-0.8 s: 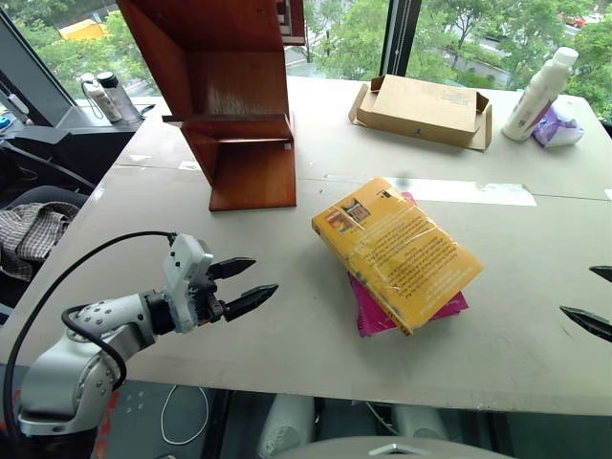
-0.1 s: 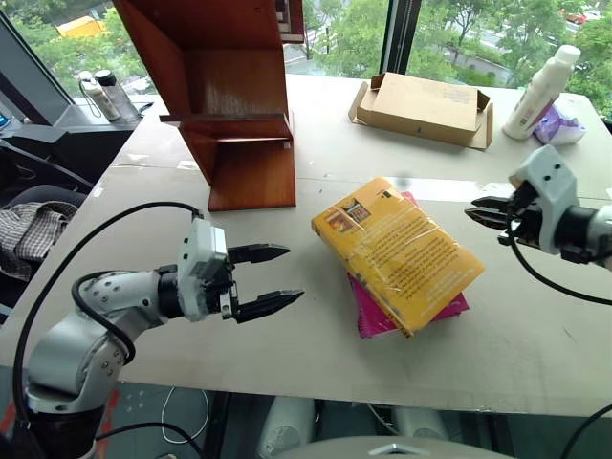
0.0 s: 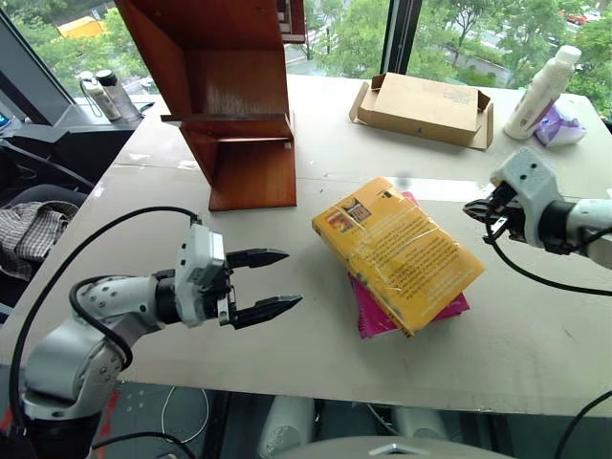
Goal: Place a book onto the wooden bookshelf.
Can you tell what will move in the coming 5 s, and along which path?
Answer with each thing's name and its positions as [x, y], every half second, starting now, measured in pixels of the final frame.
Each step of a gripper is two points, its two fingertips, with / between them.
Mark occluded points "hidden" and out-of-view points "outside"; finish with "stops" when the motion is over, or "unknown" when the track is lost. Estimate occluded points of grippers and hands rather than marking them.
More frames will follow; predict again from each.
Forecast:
yellow book: [397, 255] [386, 259] [381, 261] [377, 263] [374, 264] [390, 162] [405, 61] [308, 46] [242, 74] [237, 91] [233, 101]
left gripper: [290, 255]/[303, 297] [281, 266]/[297, 308] [294, 266]/[304, 299] [312, 263]/[314, 285] [341, 254]/[336, 270] [367, 154]/[357, 170] [392, 54]/[379, 71] [312, 43]/[304, 62] [263, 65]/[268, 96] [283, 82]/[297, 125] [324, 144]/[342, 184]
right gripper: [465, 205]/[462, 209] [430, 227]/[428, 233] [458, 234]/[452, 256] [502, 237]/[492, 280] [535, 239]/[520, 300] [539, 218]/[518, 275] [543, 197]/[516, 250] [536, 157]/[505, 209] [532, 131]/[502, 183] [534, 120]/[507, 172] [545, 112]/[519, 164]

